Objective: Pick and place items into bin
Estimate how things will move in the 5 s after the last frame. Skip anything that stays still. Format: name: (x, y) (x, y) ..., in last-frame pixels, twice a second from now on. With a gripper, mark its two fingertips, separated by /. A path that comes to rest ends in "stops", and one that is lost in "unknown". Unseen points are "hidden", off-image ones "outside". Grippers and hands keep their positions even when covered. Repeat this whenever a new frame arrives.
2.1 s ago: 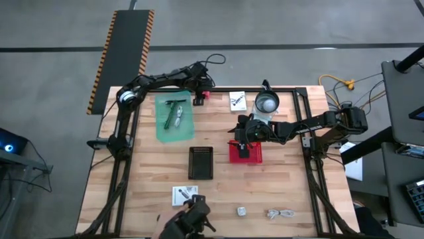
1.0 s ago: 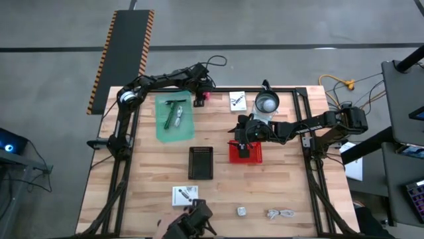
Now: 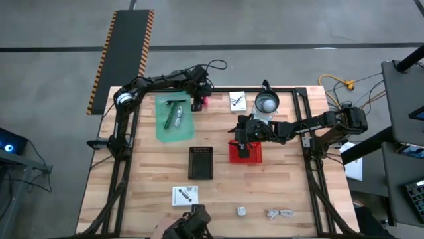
pink cube: (205, 101) (209, 105) (213, 105) (218, 107) (222, 108) (225, 110) stops
robot's left gripper: (205, 98)/(204, 102) (210, 102)/(209, 106) (213, 101)/(212, 106) (220, 105)/(219, 109) (223, 104)/(221, 109) (225, 107)/(223, 112) (226, 108)/(224, 112) (226, 108)/(223, 113) (219, 103)/(217, 113) (198, 105)/(199, 115) (178, 107)/(182, 116)
robot's right gripper: (228, 142)/(228, 133) (228, 141)/(228, 132) (229, 125)/(232, 116) (225, 115)/(229, 108) (222, 114)/(226, 107) stops

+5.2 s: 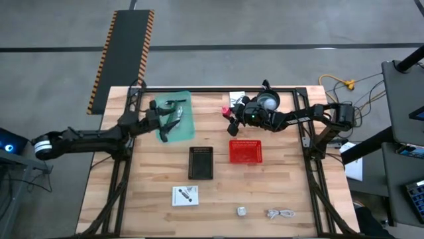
pink cube: (226, 111) (227, 116) (227, 121) (229, 126) (237, 129) (245, 134) (250, 145) hidden hidden hidden hidden
robot's right gripper: (223, 114)/(226, 110) (222, 116)/(224, 112) (222, 119)/(224, 115) (228, 131)/(230, 127) (236, 131)/(238, 127) (244, 140)/(246, 136) (247, 149)/(250, 146) (248, 154)/(251, 151) (251, 152)/(255, 148) (252, 153)/(255, 150) (249, 151)/(253, 146)

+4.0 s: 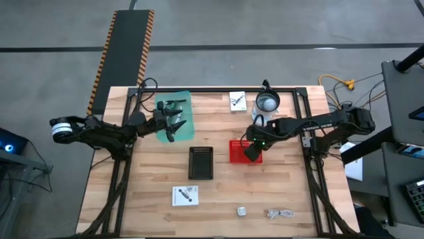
robot's right gripper: (251, 152)/(255, 148) (252, 153)/(255, 150) (249, 151)/(253, 146) (246, 153)/(251, 145) (240, 160)/(243, 150) (244, 179)/(245, 168) (261, 205)/(260, 194) (276, 219)/(274, 207) stops

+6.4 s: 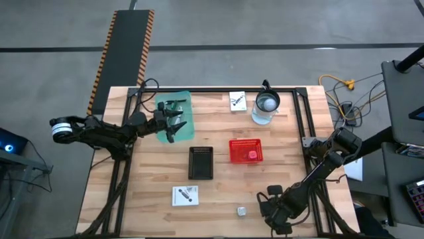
coiled white cable: hidden hidden hidden (258, 201) (250, 199) (243, 197) (236, 187) (231, 177) (229, 174) (229, 170) (229, 167)
robot's left gripper: (184, 112)/(187, 121) (184, 113)/(187, 121) (184, 112)/(187, 121) (184, 112)/(187, 121) (184, 112)/(187, 121) (184, 112)/(187, 121) (184, 112)/(187, 121) (187, 137)/(184, 147) (193, 146)/(189, 156) (214, 143)/(209, 153) (215, 147)/(210, 157)
robot's right gripper: (274, 216)/(273, 211) (273, 212)/(272, 212) (268, 209)/(268, 209) (258, 196)/(258, 196) (252, 191)/(252, 191) (243, 198)/(243, 197) (234, 186)/(234, 186) (229, 173)/(229, 173) (228, 172)/(228, 172) (227, 170)/(227, 170) (227, 164)/(227, 164)

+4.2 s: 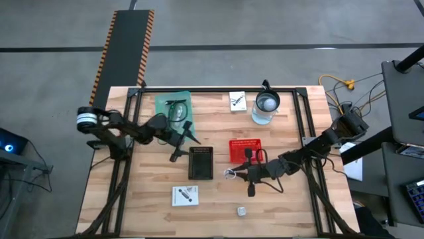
coiled white cable: (229, 174) (229, 167) (229, 167) (229, 166) (228, 162) (228, 160) (228, 160) (228, 159) (228, 159) (228, 158) (230, 154)
robot's left gripper: (201, 145)/(197, 155) (214, 144)/(210, 154) (216, 147)/(211, 157) (216, 151)/(212, 161) (220, 153)/(215, 163) (231, 152)/(226, 162) (234, 152)/(228, 162) (231, 159)/(229, 163) (230, 161)/(230, 161) stops
robot's right gripper: (228, 172)/(228, 172) (228, 165)/(228, 165) (227, 164)/(227, 164) (227, 164)/(227, 163) (226, 158)/(226, 158) (226, 157)/(226, 157) (226, 157)/(226, 157) (226, 157)/(226, 157) (226, 156)/(227, 155) (227, 156)/(229, 148) (231, 158)/(233, 152)

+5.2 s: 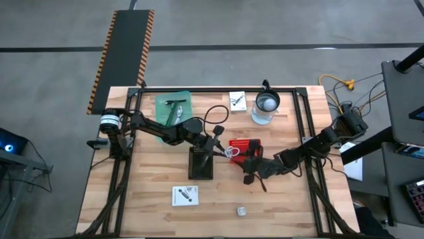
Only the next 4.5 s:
coiled white cable: (231, 152) (229, 139) (221, 126) (201, 114) (190, 107) hidden hidden hidden hidden hidden
robot's left gripper: (230, 156)/(229, 156) (231, 149)/(231, 150) (218, 135)/(218, 136) (200, 122)/(200, 123) (180, 114)/(181, 114) (171, 109)/(171, 109) (168, 113)/(169, 114) (168, 113)/(168, 113) (170, 116)/(171, 117) (169, 113)/(176, 117)
robot's right gripper: (233, 160)/(234, 154) (234, 168)/(234, 163) stops

